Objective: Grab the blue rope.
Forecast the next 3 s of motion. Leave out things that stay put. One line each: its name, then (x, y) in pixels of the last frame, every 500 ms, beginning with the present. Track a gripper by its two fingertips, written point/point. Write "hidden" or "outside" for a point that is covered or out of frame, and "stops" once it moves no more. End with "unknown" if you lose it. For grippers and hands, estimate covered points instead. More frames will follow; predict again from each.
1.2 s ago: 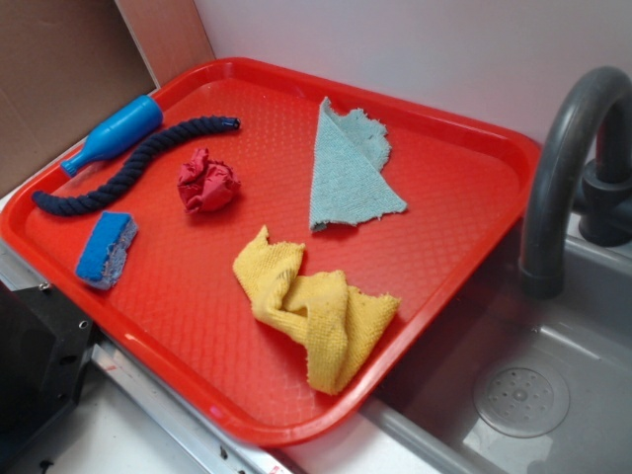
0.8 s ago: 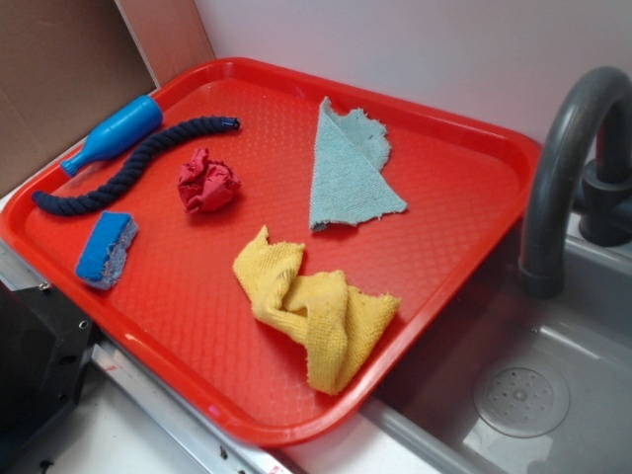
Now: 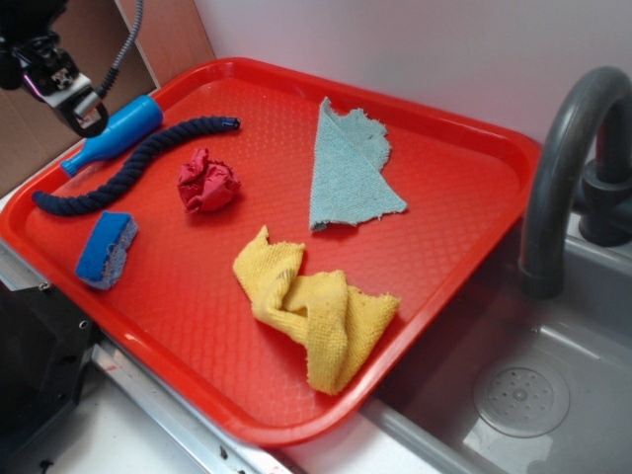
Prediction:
dark blue rope: (134, 164) (134, 164) (134, 164) (134, 165) (135, 153) (138, 122) (142, 91)
robot's right gripper: (61, 96)/(96, 122) (90, 132)/(126, 154) (104, 170)/(138, 190) (111, 185)/(144, 207) (121, 195)/(138, 205) (125, 193)/(137, 202) (124, 104)/(140, 111)

